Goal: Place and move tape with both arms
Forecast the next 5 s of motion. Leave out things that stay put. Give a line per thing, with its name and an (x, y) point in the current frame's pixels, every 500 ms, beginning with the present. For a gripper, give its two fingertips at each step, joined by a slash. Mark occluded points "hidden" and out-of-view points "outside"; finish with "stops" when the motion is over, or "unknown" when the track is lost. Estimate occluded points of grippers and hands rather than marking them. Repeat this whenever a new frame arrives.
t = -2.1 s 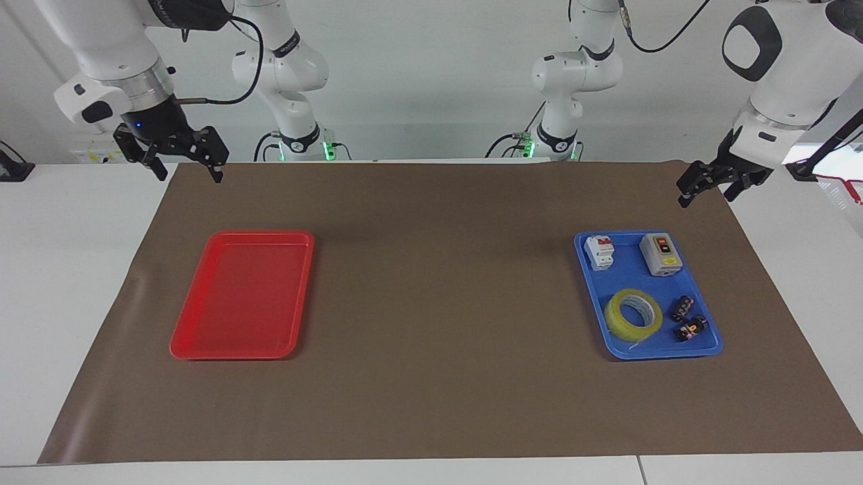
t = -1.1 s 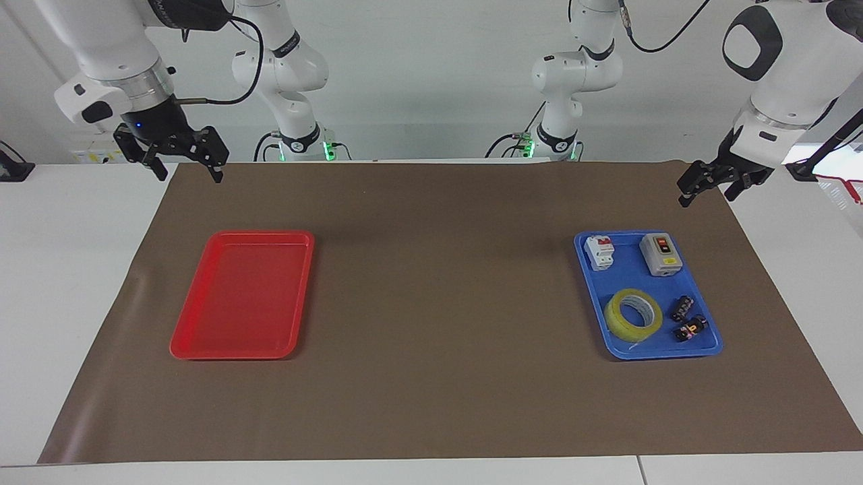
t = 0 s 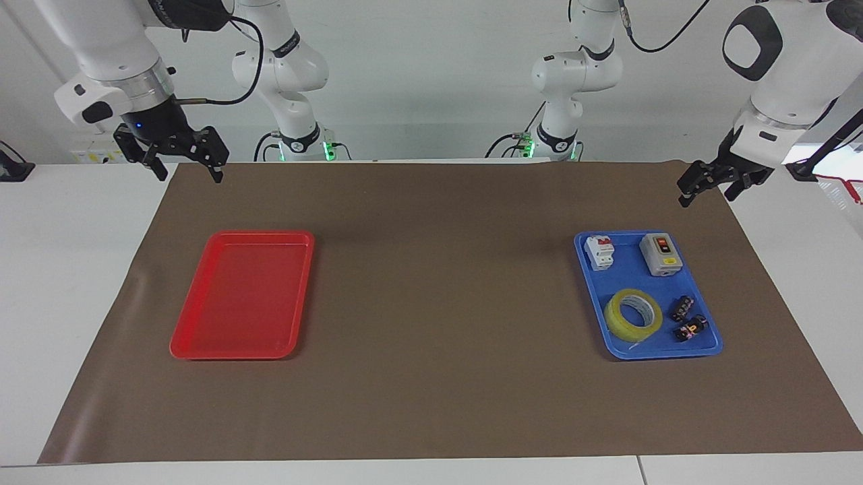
yellow tape roll: (634, 314) (634, 314) (634, 314) (634, 314) (634, 314) (634, 314) (634, 314) (634, 314) (638, 307) (605, 294) (516, 286)
robot's left gripper: (688, 202)/(732, 195) (688, 202)/(732, 195) (688, 202)/(731, 195) (687, 202)/(731, 195) (691, 211)/(735, 205) (679, 270)/(721, 264) (650, 306)/(689, 301) (640, 313)/(670, 308) (653, 314)/(661, 312) (639, 289)/(648, 287) (524, 281)/(532, 278)

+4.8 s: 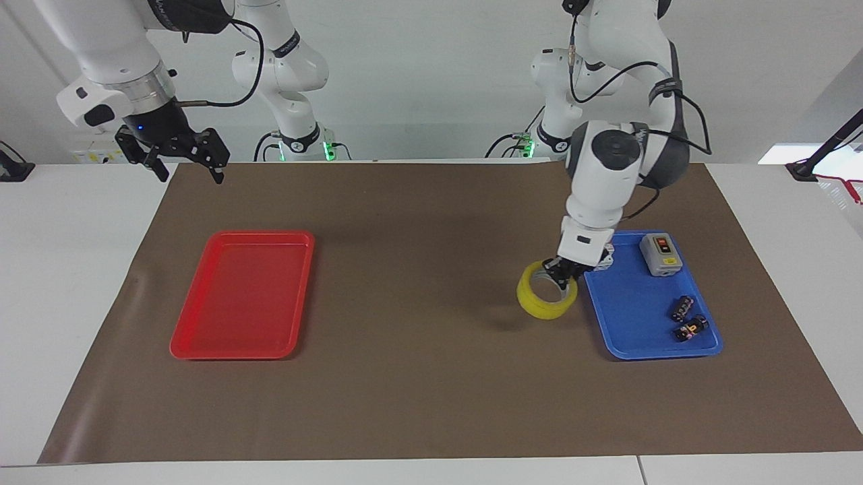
yellow tape roll: (547, 290) (467, 280) (446, 275) (437, 272) stops
robot's left gripper: (565, 286)/(573, 283) (482, 276)/(490, 272) (452, 270)/(460, 268) (447, 270)/(464, 264) (481, 272)/(516, 259) (554, 270)/(592, 257) (642, 234)/(683, 225) (685, 217)/(727, 209) (685, 210)/(726, 204) stops
robot's right gripper: (166, 177)/(217, 179) (165, 177)/(216, 180) (165, 177)/(216, 180) (165, 177)/(216, 180) (165, 177)/(216, 180) (215, 193)/(266, 191) (336, 238)/(380, 235) (381, 266)/(422, 262) (399, 284)/(435, 278) (397, 285)/(432, 277) (408, 284)/(430, 279)

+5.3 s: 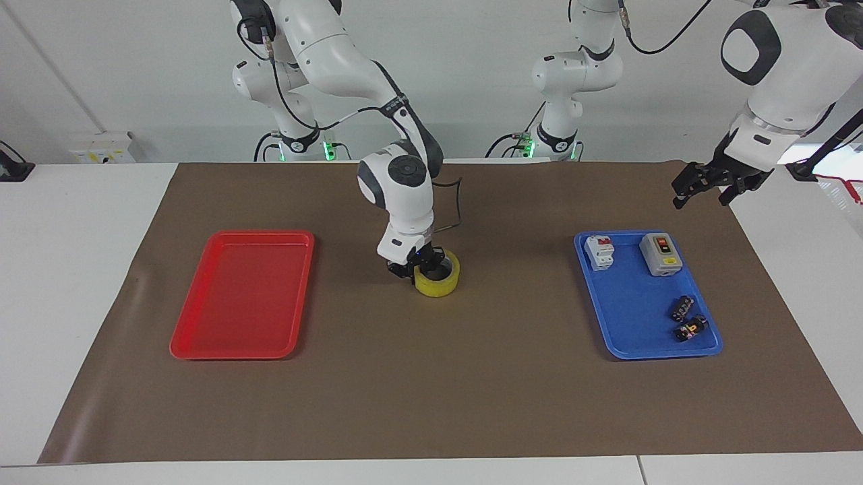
yellow tape roll: (436, 272) (370, 273) (268, 280) (245, 278) stops
robot's right gripper: (414, 283)/(422, 281) (348, 283)/(358, 282) (233, 286)/(243, 285) (219, 287)/(228, 286) (225, 287)/(234, 286) (226, 290)/(235, 288) (205, 292)/(239, 290) (206, 260)/(250, 265) (185, 199)/(232, 206) (171, 163)/(220, 170) (181, 167)/(232, 172)

